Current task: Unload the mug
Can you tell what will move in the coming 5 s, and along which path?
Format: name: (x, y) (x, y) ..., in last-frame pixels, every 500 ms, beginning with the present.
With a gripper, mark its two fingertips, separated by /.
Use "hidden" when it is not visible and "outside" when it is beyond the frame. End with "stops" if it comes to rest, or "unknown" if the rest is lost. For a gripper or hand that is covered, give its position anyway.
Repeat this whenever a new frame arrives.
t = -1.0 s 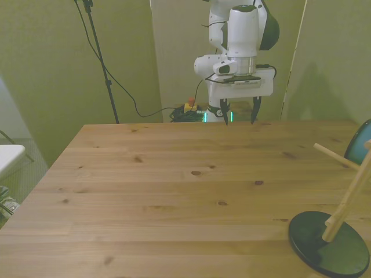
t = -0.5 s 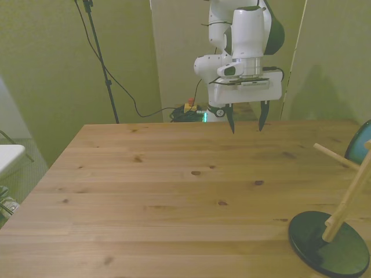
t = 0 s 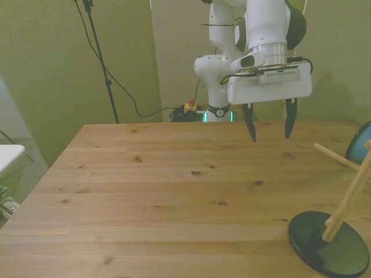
blue enamel mug: (364, 147) (364, 147) (364, 147) (364, 147) (364, 147) (364, 147) (365, 147) (366, 146) (368, 143) (370, 128) hidden
gripper: (254, 138)/(284, 134) (291, 136)/(325, 129) (327, 141)/(361, 130) (358, 153)/outside outside outside outside outside outside outside outside

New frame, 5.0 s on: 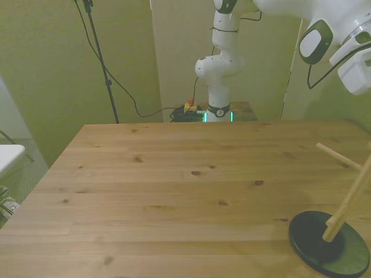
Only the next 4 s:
blue enamel mug: hidden hidden (308, 143) (214, 152) (173, 170) (163, 183) (161, 190) stops
gripper: outside outside (315, 141)/(315, 141) (233, 153)/(233, 153) (183, 176)/(183, 176) (174, 192)/(174, 192) (176, 194)/(176, 194) (179, 194)/(179, 194) (173, 182)/(183, 184)

